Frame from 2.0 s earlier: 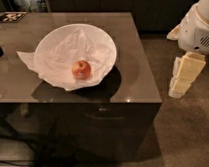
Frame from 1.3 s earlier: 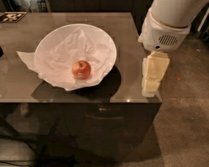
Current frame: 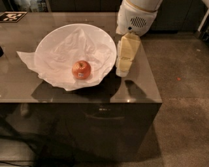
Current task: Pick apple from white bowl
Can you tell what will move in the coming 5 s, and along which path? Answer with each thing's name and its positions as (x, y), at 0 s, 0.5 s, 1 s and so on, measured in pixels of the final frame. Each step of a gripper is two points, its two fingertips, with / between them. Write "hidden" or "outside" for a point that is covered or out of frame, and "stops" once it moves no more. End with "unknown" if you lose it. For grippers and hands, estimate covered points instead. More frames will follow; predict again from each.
robot gripper: (121, 75)/(117, 32) (117, 75)/(113, 33) (112, 75)/(109, 35) (99, 79)/(96, 39) (94, 79)/(92, 40) (88, 74)/(87, 36) (81, 71)/(80, 35) (78, 71)/(79, 38) (78, 74)/(78, 42) (77, 77)/(78, 46) (77, 80)/(79, 50)

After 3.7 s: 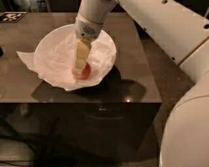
red apple: (81, 70) (81, 70) (81, 70) (81, 70) (81, 70) (81, 70) (81, 70) (82, 70) (82, 68) (82, 65) (81, 58)
robot gripper: (78, 71)/(78, 39) (77, 75)/(78, 43) (77, 78)/(79, 47) (78, 81)/(79, 51) (79, 82)/(81, 53) (80, 84)/(81, 55) (80, 83)/(81, 58) (79, 81)/(80, 61) (79, 78)/(80, 61) (79, 74)/(80, 57) (77, 67)/(79, 49)

